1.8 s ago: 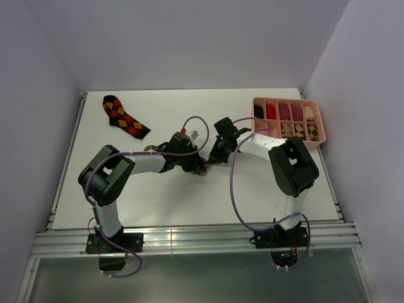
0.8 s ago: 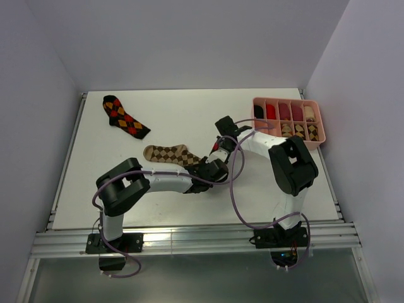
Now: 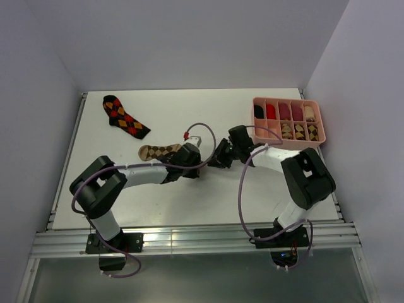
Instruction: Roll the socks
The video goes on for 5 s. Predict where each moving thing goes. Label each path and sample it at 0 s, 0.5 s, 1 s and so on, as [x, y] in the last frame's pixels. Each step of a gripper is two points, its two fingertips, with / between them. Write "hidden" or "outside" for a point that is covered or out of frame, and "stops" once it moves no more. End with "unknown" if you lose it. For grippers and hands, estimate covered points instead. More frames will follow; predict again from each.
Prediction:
robot's left gripper: [199, 172]/[199, 172] [196, 174]/[196, 174] [197, 174]/[197, 174] [198, 175]/[198, 175] [189, 168]/[197, 166] [199, 169]/[206, 172] [200, 173]/[206, 177] [203, 174]/[203, 174] [203, 174]/[203, 174] [198, 172]/[198, 172] [198, 174]/[198, 174]
robot's right gripper: [206, 162]/[208, 164] [203, 158]/[208, 162] [198, 168]/[203, 171] [199, 169]/[200, 170] [201, 167]/[201, 167] [204, 169]/[204, 169] [204, 170]/[204, 170] [205, 168]/[205, 169] [207, 153]/[213, 160] [202, 163]/[209, 169] [199, 165]/[203, 169]

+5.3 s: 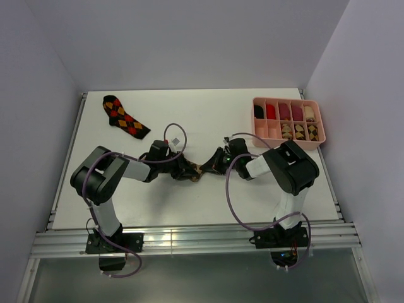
brown argyle sock: [174, 163] [175, 164] [174, 164] [173, 164] [169, 166] [165, 168] [166, 169] [165, 172] [169, 168] [173, 165] [175, 165]
robot's left gripper: [196, 175]/[198, 174] [186, 165]/[196, 165] [196, 170]/[208, 175] [197, 175]/[202, 178] [197, 176]/[199, 177] [188, 178]/[189, 178] [188, 181]/[189, 181] [187, 182]/[188, 182] [174, 175]/[182, 174] [173, 163]/[180, 161] [183, 162]/[194, 164]
robot's right gripper: [201, 169]/[201, 169] [204, 165]/[204, 165] [204, 167]/[204, 167] [204, 168]/[204, 168] [201, 167]/[202, 168] [193, 162]/[201, 166] [189, 167]/[196, 171] [191, 172]/[191, 172] [194, 171]/[194, 171] [198, 169]/[198, 169] [201, 169]/[201, 169]

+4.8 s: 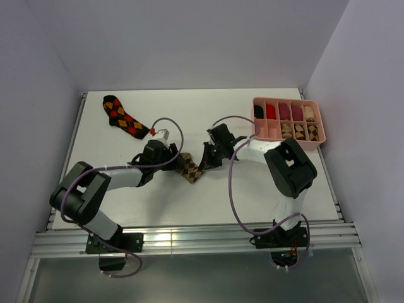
robot's left gripper: [174, 161]/[184, 160] [192, 170]/[200, 173] [193, 175]/[202, 180] [189, 171]/[199, 176] [189, 174]/[199, 180] [193, 176]/[195, 176] [187, 178]/[188, 178] [190, 178]/[191, 178] [190, 178]/[191, 178] [176, 171]/[186, 170] [188, 171]/[196, 174]
robot's right gripper: [200, 169]/[200, 169] [201, 169]/[201, 169] [200, 169]/[200, 169] [199, 169]/[199, 169] [198, 170]/[198, 170] [196, 165]/[201, 167] [195, 155]/[204, 160] [190, 170]/[198, 175] [191, 172]/[192, 173] [195, 169]/[195, 169] [195, 170]/[195, 170]

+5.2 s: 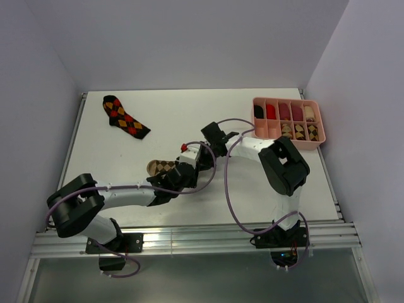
brown argyle sock: [172, 169] [173, 169] [172, 169] [170, 170] [169, 170] [169, 170] [172, 170] [175, 171] [176, 172] [171, 173] [165, 176]
robot's left gripper: [189, 171]/[198, 173] [190, 173]/[198, 176] [194, 174]/[194, 174] [186, 173]/[186, 173] [183, 173]/[183, 173] [184, 173]/[184, 173] [177, 170]/[184, 166] [187, 170]/[198, 173] [190, 174]/[199, 177] [191, 177]/[191, 177] [176, 177]/[176, 177]
robot's right gripper: [195, 170]/[196, 170] [195, 171]/[196, 171] [195, 169]/[196, 170] [189, 161]/[199, 166] [186, 165]/[195, 169] [183, 168]/[187, 170] [189, 168]/[189, 168] [195, 168]/[195, 169] [196, 170]/[197, 170] [192, 170]/[195, 171] [180, 158]/[192, 162]

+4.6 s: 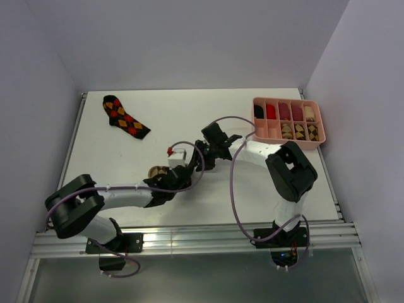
brown argyle sock: [170, 174] [164, 176] [161, 178] [163, 177] [173, 172] [182, 167] [183, 168] [183, 169] [181, 169] [180, 169] [177, 169]
robot's left gripper: [187, 178]/[187, 178] [174, 177]/[174, 177] [169, 179]/[169, 179] [168, 180]/[168, 180] [171, 176]/[175, 172] [183, 158]/[190, 155] [178, 158]/[188, 156] [186, 167]/[200, 169] [189, 169]/[202, 173] [193, 172]/[193, 172] [181, 172]/[181, 172]
robot's right gripper: [189, 168]/[196, 170] [179, 159]/[191, 162] [172, 174]/[184, 175] [167, 172]/[175, 173] [178, 169]/[178, 169] [196, 166]/[197, 166] [196, 165]/[197, 166] [195, 165]/[197, 166] [195, 166]/[196, 166] [194, 165]/[195, 166] [185, 162]/[196, 166]

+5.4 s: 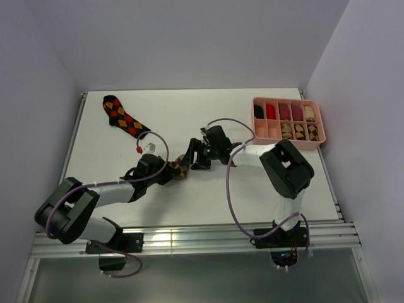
brown argyle sock: [175, 169] [177, 168] [180, 168] [185, 169] [190, 170] [187, 169] [182, 169] [181, 169] [183, 168] [184, 167] hidden
robot's left gripper: [179, 173]/[179, 173] [181, 172]/[181, 172] [175, 170]/[185, 166] [188, 169]/[201, 171] [192, 171]/[205, 174] [196, 174]/[196, 174] [181, 176]/[181, 176] [180, 177]/[180, 177] [180, 176]/[182, 175] [175, 178]/[189, 174] [184, 172]/[199, 172]
robot's right gripper: [180, 164]/[191, 168] [178, 165]/[184, 167] [187, 165]/[187, 166] [197, 166]/[199, 167] [197, 167]/[199, 168] [195, 168]/[198, 168] [184, 164]/[195, 167] [179, 169]/[188, 172] [183, 169]/[183, 169] [188, 166]/[190, 167] [190, 168]/[193, 169]

